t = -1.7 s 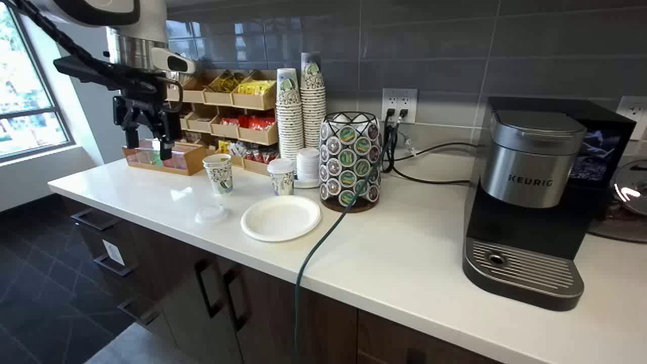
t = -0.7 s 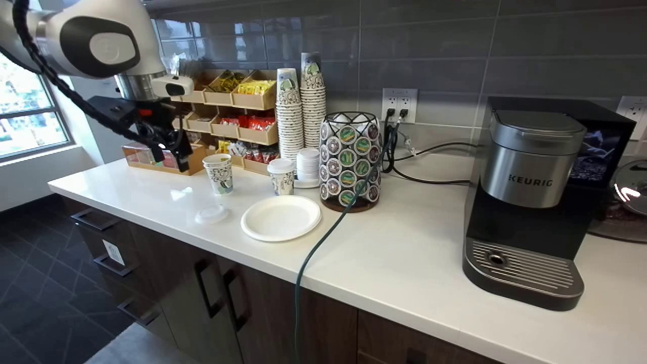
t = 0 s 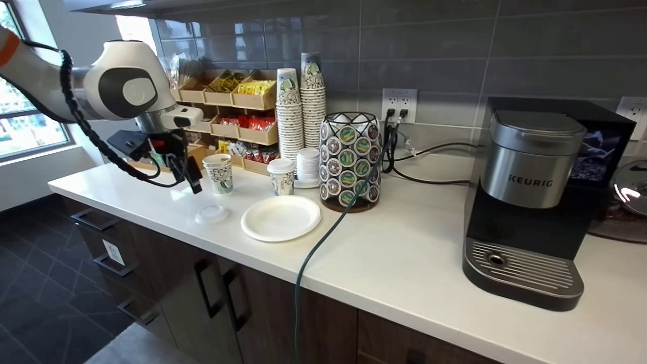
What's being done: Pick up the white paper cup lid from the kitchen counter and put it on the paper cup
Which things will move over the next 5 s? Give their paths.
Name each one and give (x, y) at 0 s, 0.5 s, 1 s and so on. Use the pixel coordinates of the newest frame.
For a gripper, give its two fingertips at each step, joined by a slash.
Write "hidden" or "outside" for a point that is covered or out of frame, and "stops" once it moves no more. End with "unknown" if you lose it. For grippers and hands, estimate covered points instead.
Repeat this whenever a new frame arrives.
white cup lid: (211, 214) (211, 214) (211, 214) (211, 214) (211, 214) (211, 214) (211, 214) (212, 214) (212, 212) (211, 205) (212, 187)
gripper: (198, 192)/(182, 183) (199, 191)/(182, 183) (209, 198)/(192, 189) (212, 210)/(195, 200) (215, 213)/(199, 204) (221, 215)/(204, 206) (222, 215)/(206, 206) (222, 217)/(208, 209) (222, 215)/(209, 208) (221, 207)/(207, 201) (222, 189)/(209, 183)

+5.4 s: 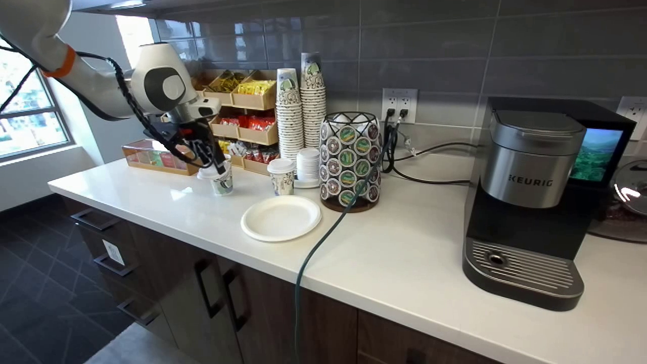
white cup lid: (212, 171) (208, 155) (210, 153) (212, 152) stops
gripper: (222, 172)/(209, 166) (218, 155)/(204, 150) (213, 149)/(199, 145) (221, 150)/(208, 148) (224, 151)/(211, 149) (226, 153)/(214, 150) stops

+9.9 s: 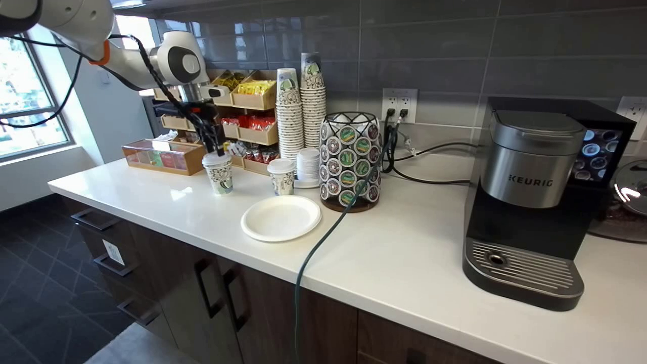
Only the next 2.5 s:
gripper: (223, 155)/(213, 153) (223, 156)/(213, 153) (225, 159)/(215, 156) (225, 158)/(215, 155) (221, 153)/(210, 149) (208, 150)/(193, 147)

